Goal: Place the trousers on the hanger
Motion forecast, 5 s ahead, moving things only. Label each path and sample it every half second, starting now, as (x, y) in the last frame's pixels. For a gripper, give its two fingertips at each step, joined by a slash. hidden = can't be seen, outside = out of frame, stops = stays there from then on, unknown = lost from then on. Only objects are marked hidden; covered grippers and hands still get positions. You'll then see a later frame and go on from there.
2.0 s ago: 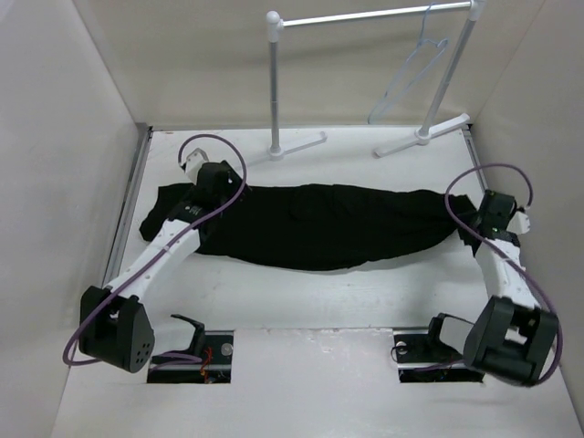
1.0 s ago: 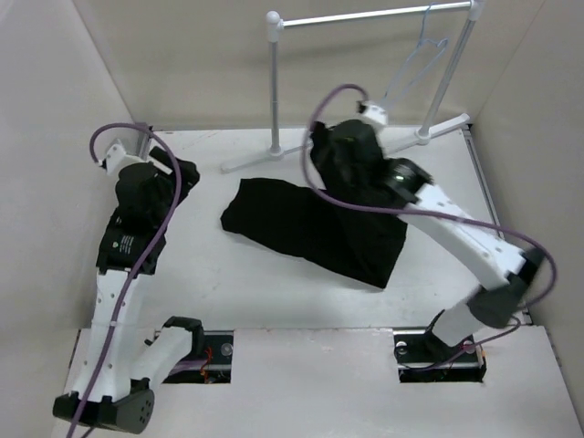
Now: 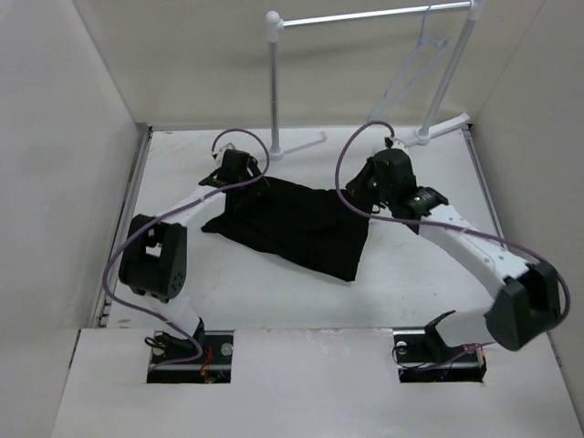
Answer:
black trousers: (292, 225) (280, 230) (274, 232) stops
light blue wire hanger: (411, 70) (411, 70) (411, 70) (411, 70) (411, 70) (411, 70) (409, 69) (411, 73) (390, 141) (379, 196) (376, 215)
robot's left gripper: (247, 198)/(265, 187) (208, 230)/(223, 216) (224, 205)/(233, 199) (254, 219)/(262, 215) (248, 216)/(254, 213) (250, 225)/(257, 222) (249, 229)/(256, 226) (258, 209)/(265, 206) (309, 164)/(325, 160) (368, 196)/(383, 196) (383, 201)/(385, 201)
robot's right gripper: (348, 185)/(348, 185) (340, 209)/(340, 209) (335, 198)/(338, 200) (339, 256)/(345, 260) (381, 135)/(382, 136) (385, 79)/(396, 89) (382, 83)/(382, 84) (388, 80)/(388, 80) (371, 155)/(371, 155) (367, 223)/(367, 223) (368, 234)/(368, 234)

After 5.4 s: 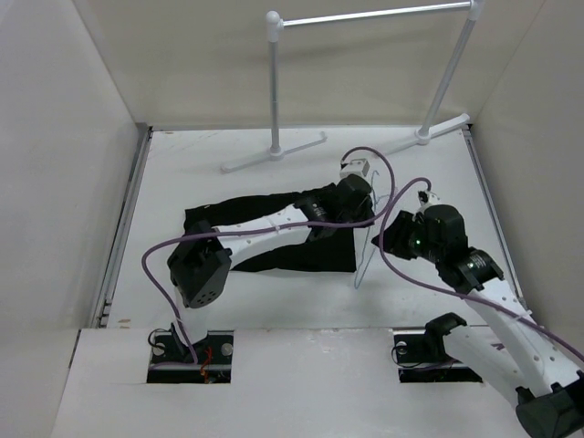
black trousers: (274, 232) (274, 232) (274, 232) (276, 231) (281, 231) (291, 233) (300, 235) stops
light blue wire hanger: (374, 229) (370, 234) (360, 235) (348, 232) (326, 228) (313, 231) (308, 232) (297, 227) (298, 230) stops
robot's left gripper: (374, 216)/(375, 216) (359, 224)/(360, 224) (341, 229)/(342, 228) (336, 225)/(338, 225) (304, 223)/(305, 222) (293, 225)/(294, 224) (300, 230)/(302, 230) (283, 222)/(285, 222) (288, 224)/(289, 224) (302, 216)/(303, 216) (304, 218)/(305, 218)
robot's right gripper: (372, 239)/(379, 241) (378, 232)/(379, 233) (350, 224)/(358, 231) (345, 230)/(345, 230) (360, 215)/(360, 215) (364, 223)/(364, 223) (381, 216)/(381, 216) (385, 232)/(385, 232) (383, 231)/(389, 239) (363, 224)/(366, 226) (307, 206)/(314, 214)

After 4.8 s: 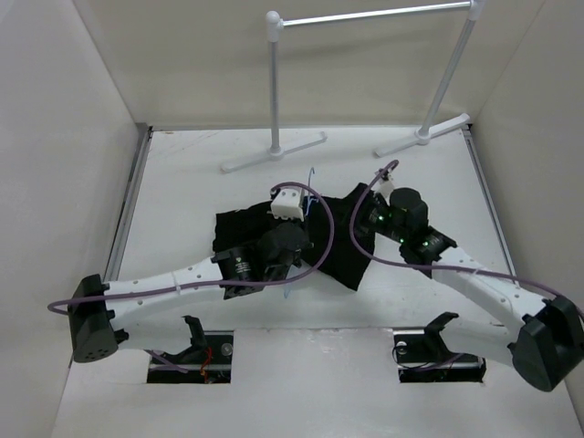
black trousers: (299, 235) (299, 241) (299, 240) (316, 211) (336, 177) (363, 150) (372, 135) (382, 120) (377, 127) (367, 123) (352, 124)
light blue wire hanger: (299, 230) (297, 237) (297, 227) (314, 189) (333, 148) (355, 109) (371, 86) (387, 64) (388, 69) (374, 71) (361, 72)
robot's left gripper: (305, 215)/(306, 215) (302, 224)/(304, 224) (279, 231)/(304, 233) (238, 223)/(273, 222) (221, 201)/(257, 193) (248, 203)/(281, 195) (253, 212)/(285, 205) (260, 213)/(292, 206) stops
robot's right gripper: (319, 211)/(327, 217) (296, 212)/(301, 218) (295, 202)/(296, 204) (294, 184)/(295, 185) (309, 138)/(311, 138) (361, 72)/(362, 72) (379, 37)/(380, 38) (392, 38)/(393, 39) (391, 51)/(392, 51) (371, 49)/(372, 49) (362, 42)/(362, 42)

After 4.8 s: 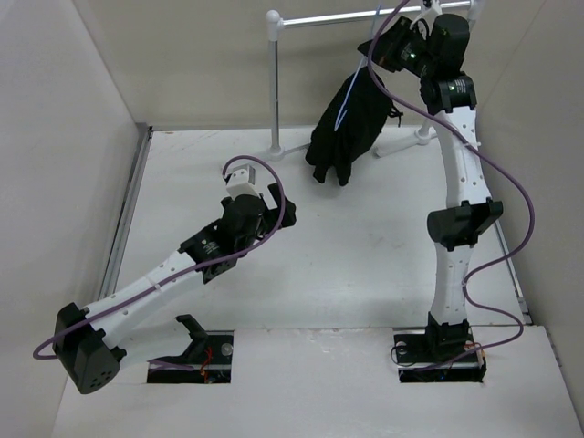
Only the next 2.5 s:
black trousers: (351, 123) (353, 124) (355, 125) (359, 122) (363, 119) (364, 119)
robot's left gripper: (262, 212)/(294, 205) (262, 215)/(293, 207) (262, 215)/(293, 207) (256, 211)/(287, 202) (244, 209)/(274, 197) (226, 227)/(258, 214)
robot's right gripper: (361, 46)/(361, 47) (363, 35)/(363, 35) (364, 45)/(365, 45) (360, 41)/(372, 47) (377, 64)/(398, 76) (391, 171)/(412, 185)

